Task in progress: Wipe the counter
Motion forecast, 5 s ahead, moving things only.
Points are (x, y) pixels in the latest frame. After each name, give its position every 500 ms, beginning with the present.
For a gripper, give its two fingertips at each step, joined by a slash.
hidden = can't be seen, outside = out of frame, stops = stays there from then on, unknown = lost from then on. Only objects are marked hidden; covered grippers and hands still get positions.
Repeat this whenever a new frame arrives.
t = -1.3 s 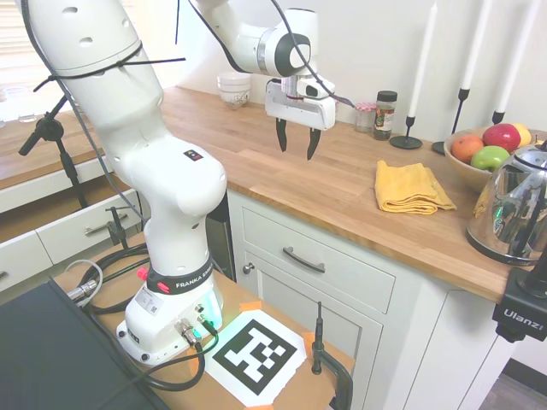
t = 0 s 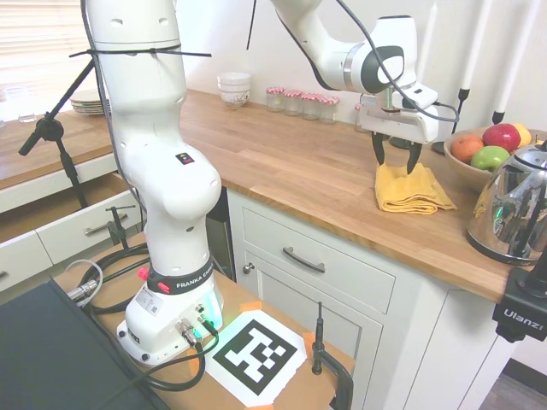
folded yellow cloth: (411, 188) (411, 188) (411, 188) (412, 188) (412, 188) (413, 188) (401, 181) (362, 164) (328, 153) (319, 151) (310, 150)
gripper: (409, 169)/(383, 160) (422, 185)/(396, 175) (421, 193)/(396, 180) (422, 194)/(400, 181) (416, 190)/(405, 183) (412, 187)/(409, 185) (403, 181)/(401, 180) (365, 162)/(363, 161) (315, 147)/(313, 147) (287, 143)/(285, 143) (304, 147)/(303, 146)

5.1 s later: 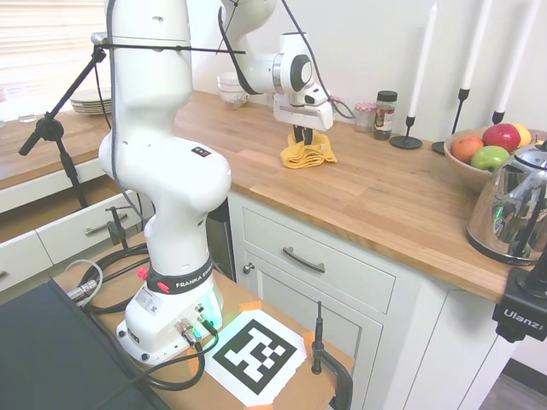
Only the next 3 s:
folded yellow cloth: (308, 149) (342, 160) (375, 171) (396, 178) stops
gripper: (313, 148)/(311, 148) (362, 163)/(360, 162) (388, 172)/(386, 171) (395, 175)/(393, 174) (395, 173)/(393, 172) (398, 173)/(391, 168) (408, 165)/(391, 155)

